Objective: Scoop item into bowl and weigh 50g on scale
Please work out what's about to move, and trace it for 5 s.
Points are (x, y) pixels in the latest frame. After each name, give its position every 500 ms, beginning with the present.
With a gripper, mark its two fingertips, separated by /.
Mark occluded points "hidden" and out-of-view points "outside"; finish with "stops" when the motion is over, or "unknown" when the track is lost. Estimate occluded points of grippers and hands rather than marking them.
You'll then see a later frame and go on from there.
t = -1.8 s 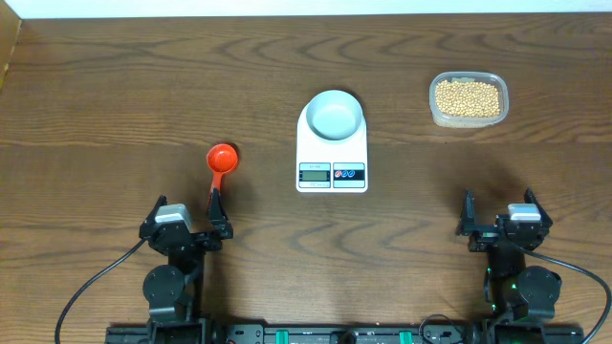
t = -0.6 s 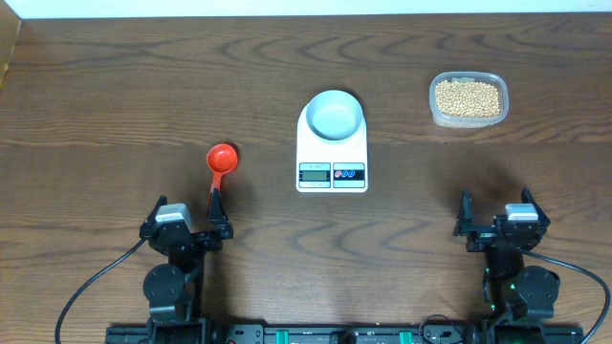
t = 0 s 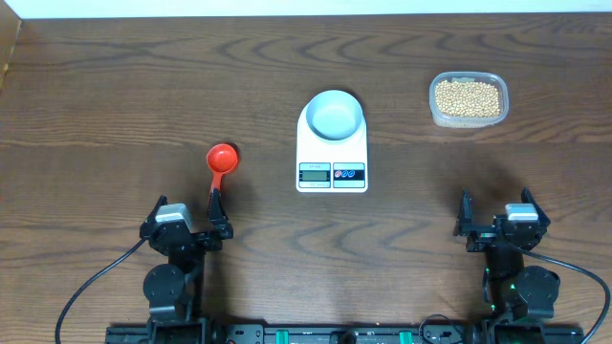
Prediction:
robot's left gripper: (166, 197)/(215, 192) (166, 197)/(215, 192) (166, 197)/(215, 192) (166, 197)/(215, 192) (166, 197)/(215, 192) (160, 187)/(212, 184) (159, 188)/(212, 182) (195, 194)/(241, 189) (190, 168)/(231, 159) (175, 169)/(215, 157) (192, 165)/(215, 158)

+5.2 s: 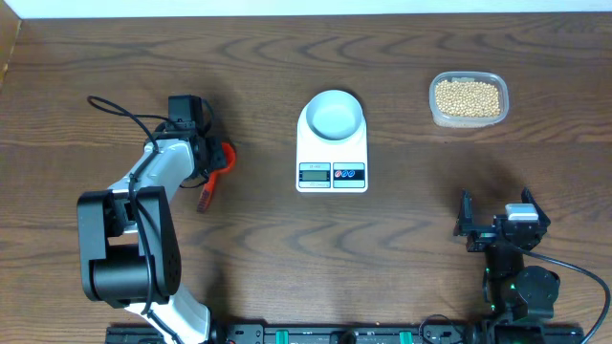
red measuring scoop: (216, 170) (216, 164) (210, 165) (207, 191) (213, 199) (246, 197) (255, 195) (258, 190) (281, 176) (305, 182) (306, 183)
robot's left gripper: (197, 163)/(214, 157) (207, 161)/(208, 160) (187, 159)/(188, 158) (186, 189)/(187, 187) (196, 208)/(196, 206) (233, 204)/(234, 203) (240, 205)/(240, 203) (243, 199)/(243, 197) (266, 184)/(267, 182) (291, 188)/(291, 186) (294, 191)/(294, 190)
robot's right gripper: (465, 191)/(521, 190) (465, 191)/(521, 190) (465, 191)/(521, 190) (464, 189)/(521, 187) (433, 201)/(442, 205) (442, 195)/(450, 199) (420, 201)/(429, 199) (357, 192)/(368, 183) (316, 199)/(327, 192) stops

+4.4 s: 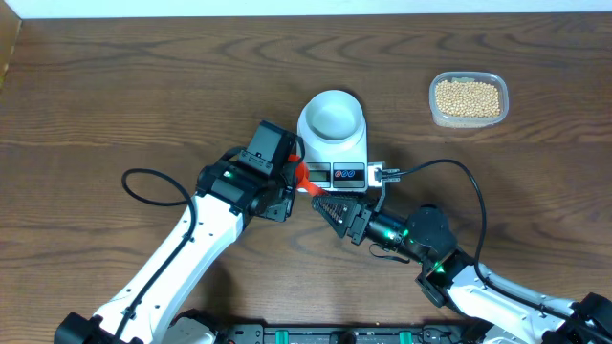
red measuring scoop: (305, 182) (306, 183) (307, 185) (308, 185) (307, 193) (318, 186) (367, 176) (399, 169) (410, 168) (415, 168) (421, 168)
robot's left gripper: (289, 187)/(290, 186) (294, 191)/(294, 189) (293, 192)/(294, 190) (293, 192)/(294, 191) (289, 198)/(298, 176) (242, 180)/(269, 150) (215, 207)/(243, 181) (309, 179)/(310, 178) (332, 175)/(334, 174) (336, 168)/(338, 168) (336, 165)/(337, 164)
robot's right gripper: (315, 199)/(323, 195) (319, 196)/(323, 195) (320, 196)/(322, 195) (319, 198)/(319, 198) (320, 202)/(320, 202) (331, 197)/(331, 197) (379, 186)/(379, 186) (417, 181)/(417, 181) (423, 180)/(423, 180) (426, 194)/(426, 194) (436, 183)/(436, 183)

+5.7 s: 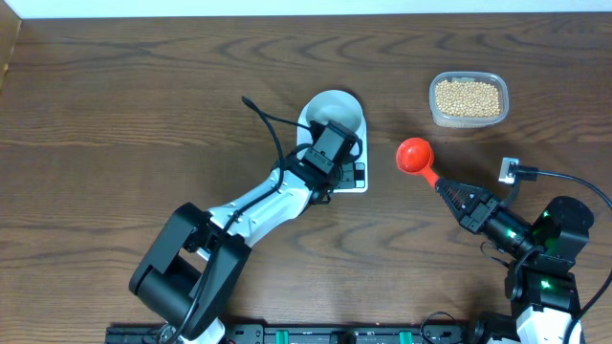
red measuring scoop: (425, 168) (425, 169) (426, 168) (427, 168) (430, 168) (432, 167) (435, 165) (439, 165) (451, 163) (467, 161) (474, 160)
robot's left gripper: (340, 169)/(342, 169) (341, 170)/(342, 169) (335, 161)/(337, 161) (295, 162)/(296, 162) (185, 152)/(186, 151) (164, 158)/(166, 157) (164, 156)/(166, 155) (130, 108)/(132, 107) (120, 110)/(121, 109) (183, 121)/(184, 120) (242, 132)/(244, 132)
robot's right gripper: (438, 182)/(438, 182) (438, 183)/(438, 183) (439, 182)/(439, 182) (440, 182)/(440, 182) (442, 181)/(442, 181) (444, 180)/(444, 180) (446, 178)/(446, 178) (447, 177)/(447, 177) (460, 172)/(460, 172) (476, 168)/(476, 168) (478, 167)/(478, 167)

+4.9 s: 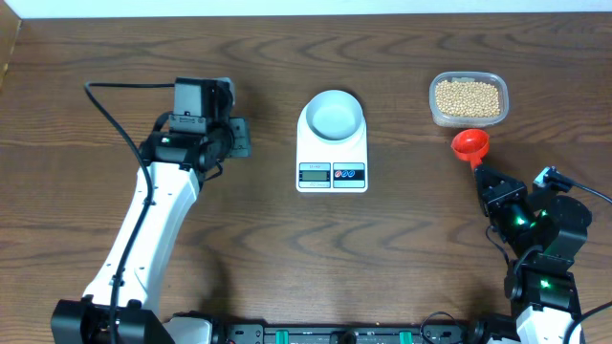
red measuring scoop: (475, 161) (471, 160) (465, 159) (465, 159) (464, 161) stops
robot's left gripper: (236, 131)/(238, 131) (295, 146)/(297, 146) (336, 152)/(337, 153) (337, 158)/(338, 158) (336, 165)/(337, 166) (343, 174)/(344, 175) (340, 171)/(342, 171) (339, 171)/(340, 171) (340, 172)/(341, 173) (338, 174)/(339, 174) (320, 147)/(322, 147)
robot's right gripper: (479, 167)/(479, 167) (474, 167)/(474, 167) (469, 168)/(469, 168) (469, 168)/(469, 168) (469, 168)/(469, 168) (467, 172)/(467, 172) stops

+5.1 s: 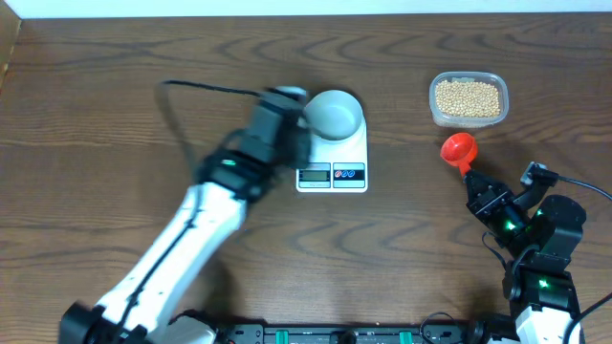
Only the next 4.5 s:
red measuring scoop: (464, 165) (470, 167) (479, 163) (491, 151) (499, 140) (486, 136) (474, 135) stops
robot's left gripper: (295, 132)/(297, 133) (186, 120)/(187, 119) (169, 120)/(171, 120) (243, 156)/(245, 157) (251, 161)/(252, 161) (292, 154)/(293, 155) (329, 166)/(330, 167) (338, 168)/(340, 169) (342, 172)/(343, 172) (342, 175)/(343, 175)
robot's right gripper: (469, 173)/(469, 173) (467, 181)/(467, 181) (484, 172)/(484, 172) (489, 176)/(489, 176) (501, 145)/(501, 145) (490, 142)/(490, 142) (476, 143)/(476, 143) stops

